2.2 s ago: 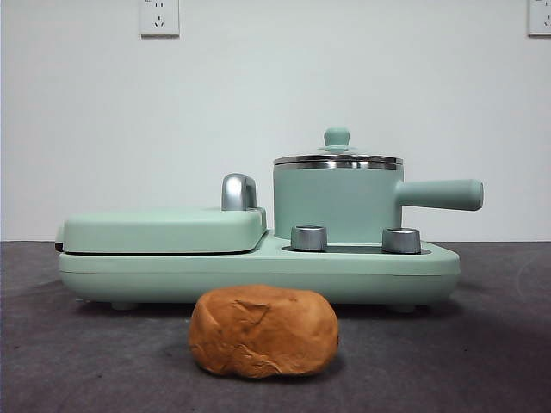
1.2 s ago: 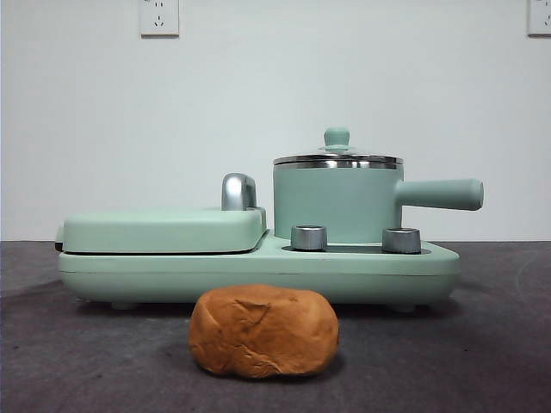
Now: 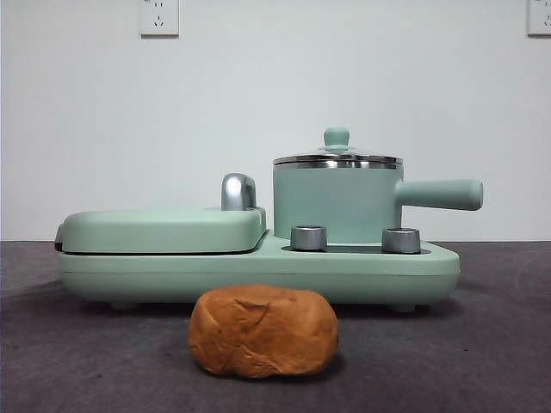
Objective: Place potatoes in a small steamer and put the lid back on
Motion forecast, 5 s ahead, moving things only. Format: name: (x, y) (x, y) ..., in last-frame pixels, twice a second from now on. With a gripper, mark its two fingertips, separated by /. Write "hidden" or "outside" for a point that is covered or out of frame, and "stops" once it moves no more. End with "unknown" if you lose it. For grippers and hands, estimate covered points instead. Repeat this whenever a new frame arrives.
glass lid with green knob: (337, 151) (337, 151) (337, 151) (337, 151) (337, 151) (337, 151) (337, 151) (338, 151) (338, 149) (327, 119) (294, 80)
left gripper: outside (37, 3)/(46, 0) (50, 8)/(58, 0) (129, 35)/(147, 24) (231, 76)/(264, 63) (294, 117)/(327, 108) (322, 140)/(353, 136) (333, 145)/(356, 143) (339, 143)/(353, 141) (327, 109)/(341, 105) (295, 61)/(310, 56)
right gripper: outside (496, 31)/(506, 42) (491, 29)/(513, 49) (488, 26)/(515, 52) (486, 25)/(517, 53) (486, 25)/(517, 53) (486, 25)/(517, 53) (486, 25)/(517, 54) (488, 27)/(520, 57) stops

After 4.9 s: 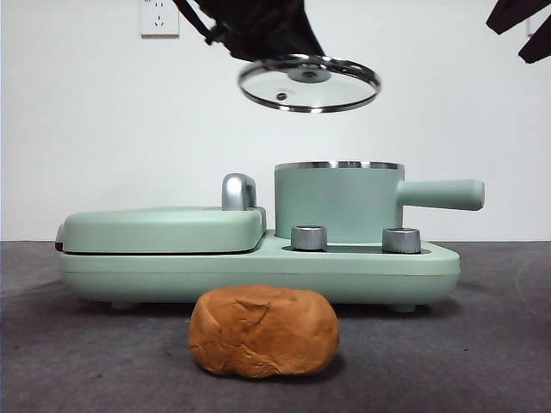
glass lid with green knob: (310, 80) (253, 77) (189, 33) (140, 18) (125, 25) (126, 22) (126, 22) (130, 19) stops
brown potato: (263, 331) (263, 331) (263, 331) (263, 331) (263, 331) (273, 328) (330, 273) (402, 75) (361, 91) (332, 151) hidden
left gripper: (310, 62)/(325, 58) (258, 57)/(272, 50) (195, 15)/(208, 13) outside outside outside outside outside outside outside outside
right gripper: (490, 28)/(522, 59) (490, 28)/(520, 60) (472, 43)/(497, 76) (396, 96)/(418, 122) (286, 201)/(316, 205) (260, 310)/(293, 302) (327, 289)/(363, 277) (387, 80)/(438, 75) (349, 97)/(386, 93) (322, 165)/(352, 162) (321, 197)/(351, 195)

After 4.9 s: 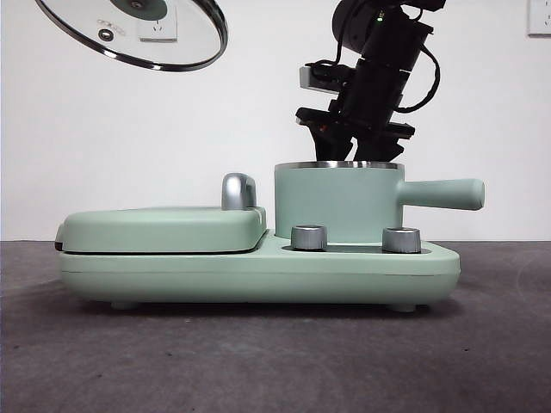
glass lid with green knob: (131, 19) (131, 19) (130, 20) (149, 31) (235, 68) (315, 94) (335, 130) (339, 143) (337, 148) stops
left gripper: outside outside outside (167, 7)/(183, 2) (239, 44)/(254, 38) (316, 79)/(329, 73) (335, 120)/(349, 115) (341, 136)/(354, 132) (339, 141)/(352, 138) stops
right gripper: (321, 196)/(349, 194) (332, 175)/(371, 177) (368, 105)/(412, 114) (473, 92)/(501, 107) outside outside outside outside outside outside outside

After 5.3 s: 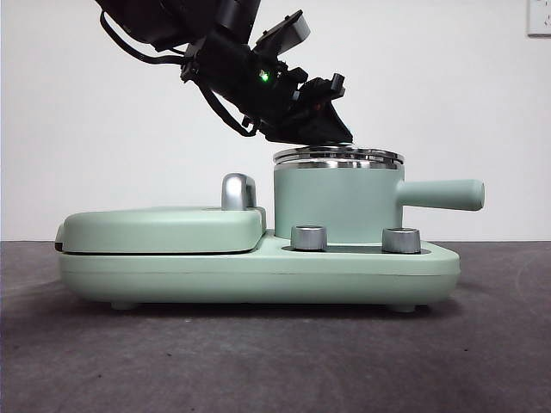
left gripper: (339, 144)/(353, 139) (342, 145)/(356, 142) (338, 146)/(353, 142) (299, 139)/(326, 130) (234, 97)/(264, 79) (159, 99)/(191, 73) (106, 104)/(133, 79) (98, 98)/(114, 82) (99, 95)/(108, 86) outside outside
right gripper: outside outside outside outside outside (455, 96)/(494, 126) (394, 107)/(432, 133) (385, 97)/(406, 113) (384, 86)/(391, 95) (380, 79)/(387, 89) (379, 78)/(386, 87)

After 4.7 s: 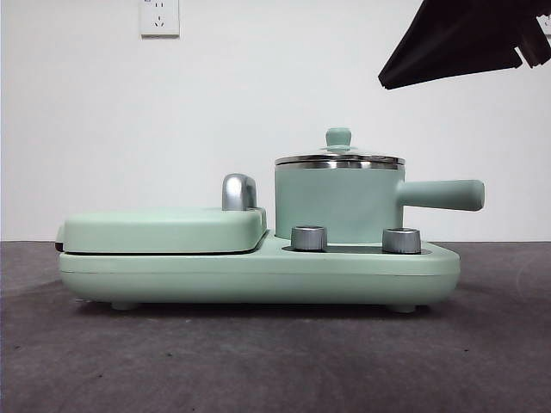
right gripper: (380, 79)/(387, 89) (379, 77)/(386, 87) (376, 70)/(383, 80) (443, 77)/(449, 86) outside outside outside outside outside outside outside

